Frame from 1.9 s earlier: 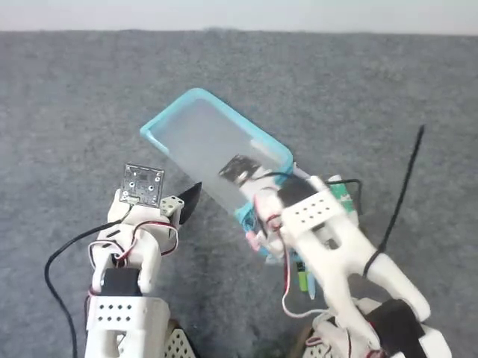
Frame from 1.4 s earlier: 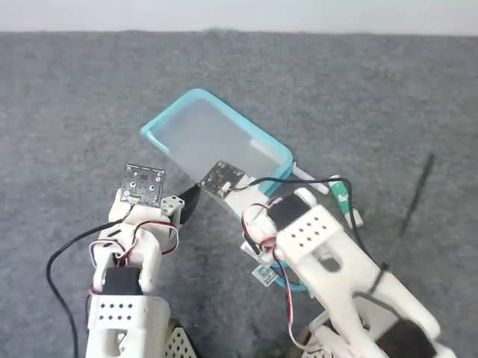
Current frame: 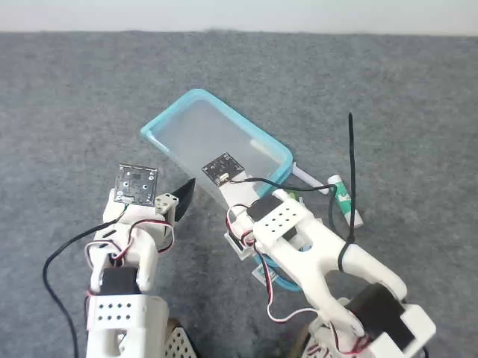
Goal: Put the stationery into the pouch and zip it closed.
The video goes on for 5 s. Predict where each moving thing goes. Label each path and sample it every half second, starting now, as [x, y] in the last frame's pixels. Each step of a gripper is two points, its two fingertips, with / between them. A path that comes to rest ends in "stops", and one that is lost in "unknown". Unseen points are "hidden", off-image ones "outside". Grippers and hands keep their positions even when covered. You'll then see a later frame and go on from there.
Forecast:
mesh pouch with blue trim: [217, 152] [217, 152] [220, 149] [216, 146] [212, 151] [207, 148] [207, 144] [224, 146] [246, 152] [261, 160] [263, 166]
left gripper: [145, 176]/[196, 177] [145, 176]/[196, 177] [145, 176]/[196, 177] [167, 182]/[214, 198] [183, 186]/[229, 205] [177, 183]/[224, 196] [163, 179]/[212, 188] [155, 179]/[205, 187] [159, 181]/[207, 191] [169, 180]/[216, 192] [184, 173]/[210, 185]
right gripper: [246, 215]/[253, 210] [247, 213]/[252, 209] [270, 196]/[276, 192] [258, 184]/[264, 180] [246, 191]/[251, 186] [247, 195]/[252, 190] [251, 200]/[256, 195] [260, 201]/[265, 196] [255, 211]/[260, 205] [247, 221]/[252, 216] [247, 225]/[253, 219]

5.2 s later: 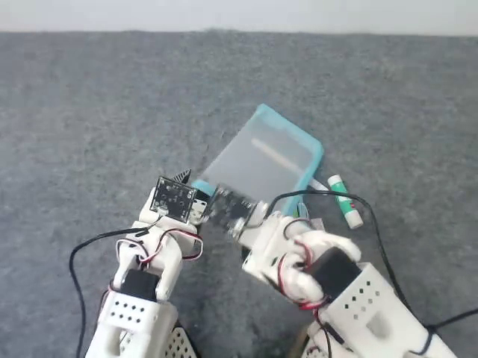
mesh pouch with blue trim: [261, 168] [217, 154] [214, 152] [212, 152] [206, 152] [205, 151] [205, 151] [206, 151] [213, 150] [234, 150] [236, 151]
green and white glue stick: [345, 201] [345, 201] [345, 201] hidden [345, 201] [345, 201] [345, 201] [325, 206] [276, 215] [249, 229] [258, 203]
left gripper: [191, 169]/[204, 181] [160, 166]/[169, 175] [160, 166]/[169, 175] [159, 166]/[168, 175] [154, 166]/[163, 175] [153, 166]/[162, 175] [153, 166]/[162, 175] [155, 166]/[164, 175] [164, 167]/[173, 175] [188, 169]/[195, 177] [192, 169]/[199, 177]
right gripper: [248, 225]/[254, 220] [274, 210]/[282, 204] [285, 192]/[296, 185] [297, 194]/[312, 186] [328, 199]/[350, 191] [335, 206]/[358, 198] [334, 211]/[356, 203] [322, 213]/[335, 207] [276, 222]/[287, 212] [248, 236]/[257, 225] [250, 201]/[260, 191]

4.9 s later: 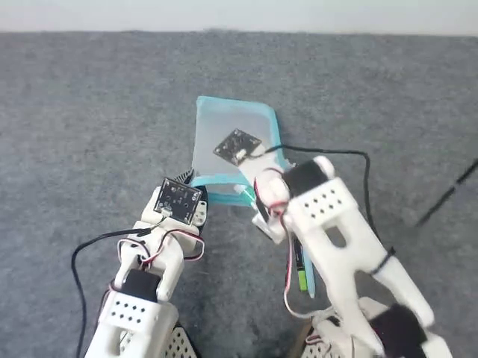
mesh pouch with blue trim: [238, 152] [228, 148] [221, 144] [228, 147] [222, 151] [213, 151] [214, 151] [214, 151] [214, 151] [214, 151] [220, 151]
green and white glue stick: [258, 203] hidden [205, 113] [219, 112] [224, 113] stops
left gripper: [193, 169]/[199, 177] [190, 169]/[198, 177] [189, 169]/[197, 177] [190, 170]/[198, 178] [172, 167]/[180, 175] [160, 165]/[169, 172] [161, 165]/[170, 172] [163, 165]/[171, 172] [163, 165]/[171, 172] [163, 165]/[171, 172] [170, 165]/[178, 173]
right gripper: [252, 207]/[262, 196] [240, 181]/[252, 172] [221, 162]/[240, 150] [247, 152]/[267, 141] [291, 195]/[309, 187] [305, 230]/[323, 222] [306, 238]/[324, 231] [315, 239]/[331, 234] [315, 238]/[326, 233] [315, 238]/[326, 233] [324, 236]/[334, 232]

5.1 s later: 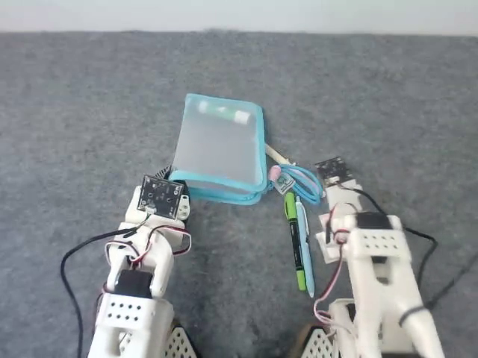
mesh pouch with blue trim: [221, 151] [223, 150] [229, 149] [234, 148] [230, 147] [227, 146] [226, 145] [223, 148] [206, 149] stops
green and white glue stick: [225, 113] [226, 113] [228, 112] [230, 112] [223, 112] [216, 112] [214, 111] [222, 111] [214, 113] stops
small white and pink eraser: [329, 234] hidden hidden [248, 200] hidden hidden hidden [218, 123] [208, 125] [204, 125] [204, 125]
cream and lilac pen: [290, 166] [290, 166] hidden hidden hidden hidden hidden [290, 166] [289, 166] [291, 164] [298, 160]
left gripper: [172, 165]/[179, 173] [176, 166]/[183, 174] [184, 166]/[191, 175] [192, 167]/[199, 175] [193, 167]/[200, 176] [194, 168]/[201, 176] [195, 168]/[202, 176] [179, 166]/[187, 174] [152, 163]/[162, 171] stops
right gripper: [326, 236]/[336, 232] [303, 217]/[314, 210] [272, 209]/[281, 201] [240, 201]/[249, 193] [235, 187]/[247, 178] [229, 173]/[244, 163] [235, 157]/[254, 147] [279, 158]/[297, 150] [294, 179]/[313, 172] [296, 180]/[314, 174] [307, 180]/[322, 175]

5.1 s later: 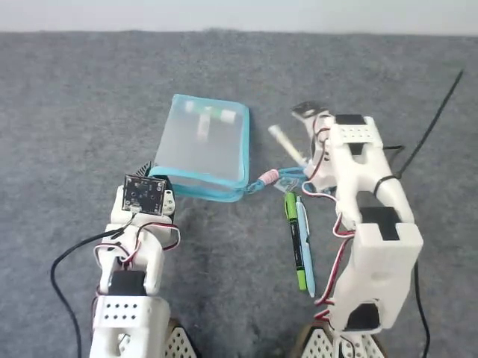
cream and lilac pen: [299, 159] [327, 159] [329, 160] [329, 160] [324, 163] [330, 163] [333, 162] [336, 161] [322, 167] [281, 198] [260, 217]
right gripper: [309, 180]/[323, 175] [335, 179]/[349, 178] [336, 177]/[351, 175] [334, 174]/[350, 172] [326, 174]/[344, 171] [337, 172]/[357, 172] [338, 172]/[353, 170] [339, 172]/[349, 169] [329, 187]/[337, 183] [297, 225]/[305, 218] [274, 233]/[280, 224]

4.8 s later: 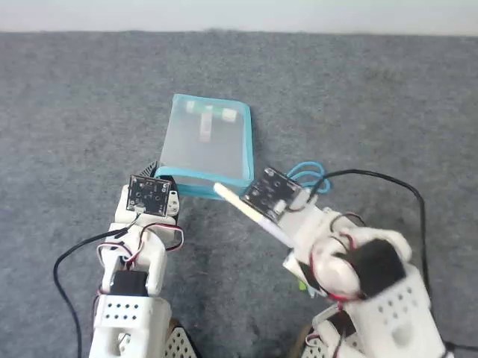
mesh pouch with blue trim: [207, 148] [208, 148] [238, 150] [241, 148] [237, 149] [217, 151] stops
green and white glue stick: [211, 111] [213, 111] [236, 113] [232, 111] [232, 111] [226, 113] stops
small white and pink eraser: [205, 124] [207, 124] [235, 126] [235, 125] [233, 126] [222, 125] stops
cream and lilac pen: [263, 221] [255, 213] [265, 187] [260, 166] [235, 151] [215, 147] stops
light blue pen: [305, 247] [305, 247] [305, 247] [305, 247] [305, 247] [305, 247] [305, 247] [304, 247] [325, 237] [346, 200] [341, 186]
left gripper: [157, 161]/[166, 170] [160, 161]/[169, 170] [197, 169]/[204, 177] [209, 171]/[216, 179] [196, 167]/[203, 175] [163, 161]/[172, 169] stops
right gripper: [279, 236]/[285, 227] [267, 227]/[273, 219] [268, 195]/[275, 188] [265, 171]/[277, 163] [269, 162]/[288, 152] [296, 205]/[314, 197] [296, 228]/[314, 220] [297, 234]/[309, 229] [319, 229]/[328, 226] [340, 194]/[350, 193] [334, 179]/[348, 177]

